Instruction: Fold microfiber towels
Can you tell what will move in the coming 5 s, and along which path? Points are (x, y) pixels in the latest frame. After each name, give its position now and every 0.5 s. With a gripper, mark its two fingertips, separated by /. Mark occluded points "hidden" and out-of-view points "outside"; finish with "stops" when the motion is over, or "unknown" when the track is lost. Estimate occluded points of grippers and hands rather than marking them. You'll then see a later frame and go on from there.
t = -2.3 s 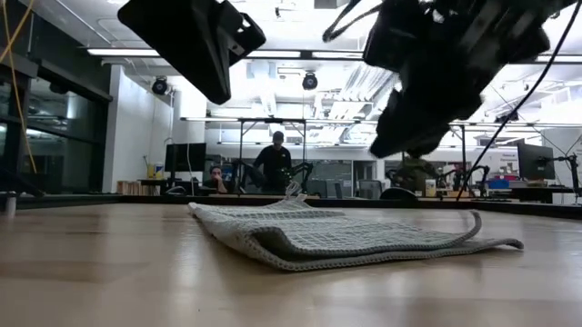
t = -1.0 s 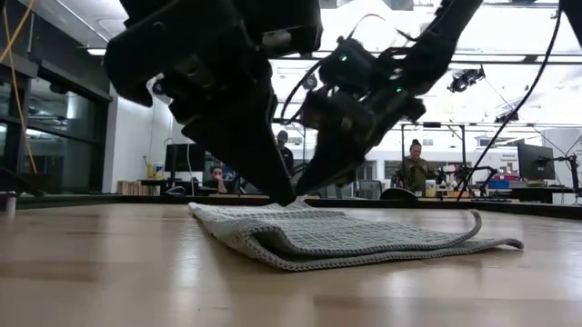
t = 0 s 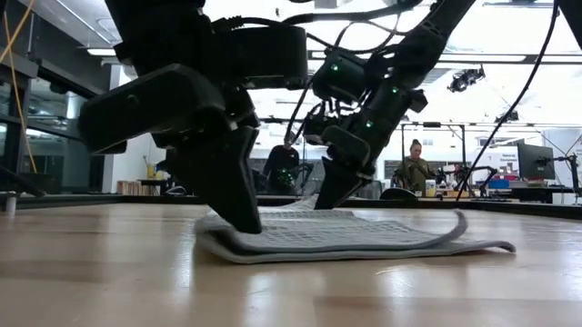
grey waffle-weave microfiber towel: (320, 233) (295, 231) (279, 230) stops
robot's left gripper: (229, 257)/(229, 257) (194, 255)/(194, 255) (224, 205)/(224, 205) (222, 119)/(222, 120) (202, 160)/(202, 160) (213, 172)/(207, 173) (219, 169)/(209, 171) (226, 165)/(212, 168) (227, 197)/(212, 206) (236, 193)/(223, 199) (238, 193)/(225, 197)
robot's right gripper: (327, 224)/(327, 224) (346, 223)/(346, 223) (332, 187)/(332, 187) (354, 169)/(354, 169) (355, 168)/(355, 168) (356, 163)/(355, 165) (345, 187)/(346, 189) (346, 204)/(347, 205) (344, 204)/(346, 203) stops

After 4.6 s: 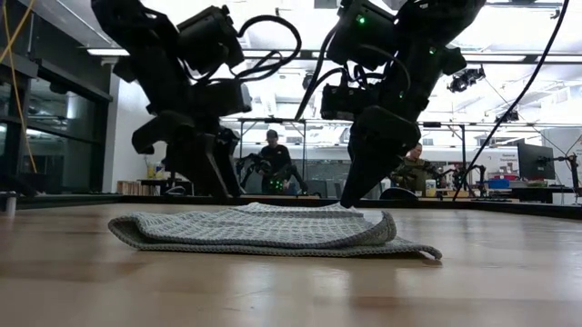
grey waffle-weave microfiber towel: (275, 229) (275, 229) (275, 229) (275, 229) (278, 228) (287, 224) (289, 212) (291, 200) (305, 164) (319, 128) (334, 93)
robot's left gripper: (237, 193)/(224, 198) (238, 193)/(225, 197) (239, 213)/(226, 219) (238, 214)/(225, 220) (237, 214)/(225, 221) (233, 217)/(229, 219) (230, 214)/(230, 214) (234, 159)/(234, 159) (235, 79)/(235, 79) (233, 20)/(233, 20) (235, 7)/(235, 6)
robot's right gripper: (345, 204)/(345, 203) (344, 204)/(343, 202) (351, 208)/(348, 204) (354, 223)/(351, 219) (355, 224)/(353, 221) (355, 223)/(355, 223) (354, 218)/(354, 218) (356, 166)/(355, 166) (376, 81)/(376, 81) (383, 44)/(383, 44) outside

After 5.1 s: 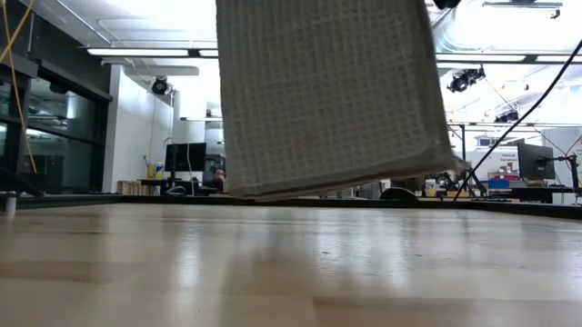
grey waffle-weave microfiber towel: (331, 89) (350, 50) (314, 207) (310, 209) (306, 211) (326, 216) stops
robot's left gripper: outside outside (202, 140)/(202, 140) (230, 173)/(230, 173) (240, 178)/(239, 178) (241, 178)/(237, 178) (241, 178)/(238, 178) (241, 178)/(237, 177) (243, 177)/(240, 177) (252, 170)/(250, 172) (251, 171)/(248, 170)
robot's right gripper: outside outside (396, 138)/(396, 138) (366, 201)/(366, 201) (361, 196)/(362, 196) (365, 199)/(366, 197) (365, 200)/(365, 199) (362, 202)/(363, 201) (353, 202)/(359, 196) (352, 192)/(359, 186) (347, 141)/(353, 141)

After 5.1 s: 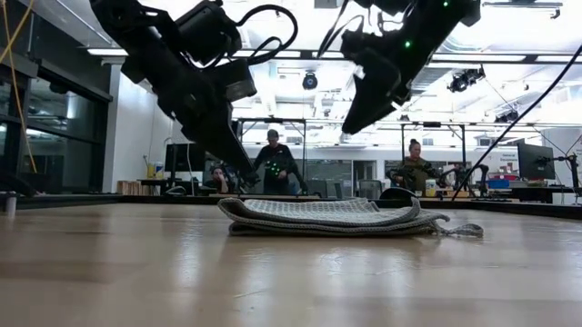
robot's left gripper: (249, 170)/(247, 168) (271, 129)/(269, 122) (267, 104)/(262, 96) (257, 113)/(253, 102) (250, 109)/(247, 95) outside outside outside outside outside outside
robot's right gripper: (347, 134)/(352, 135) (353, 126)/(356, 128) (364, 119)/(364, 121) (373, 115)/(373, 124) (387, 99)/(387, 118) outside outside outside outside outside outside

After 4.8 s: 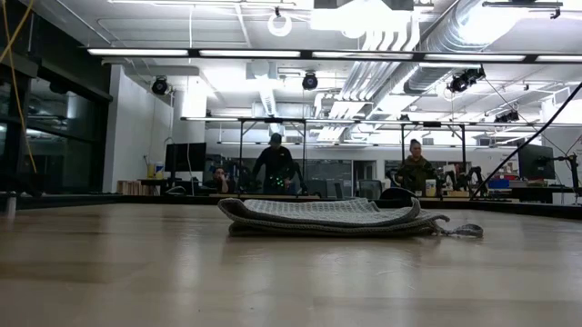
robot's left gripper: outside outside outside (62, 0)/outside (62, 1)/outside (62, 1)/outside (62, 1)/outside outside outside (54, 1)/outside outside

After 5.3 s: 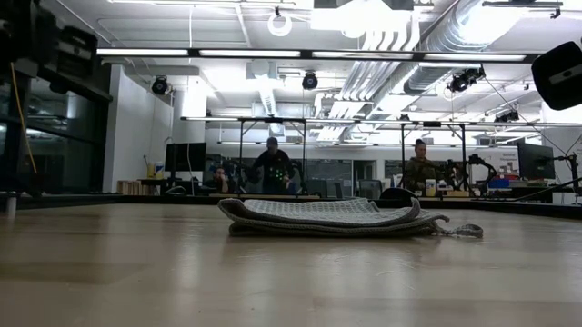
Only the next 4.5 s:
robot's left gripper: outside (16, 5)/outside (37, 21)/(3, 4) (98, 62)/(79, 54) (93, 60)/(73, 52) stops

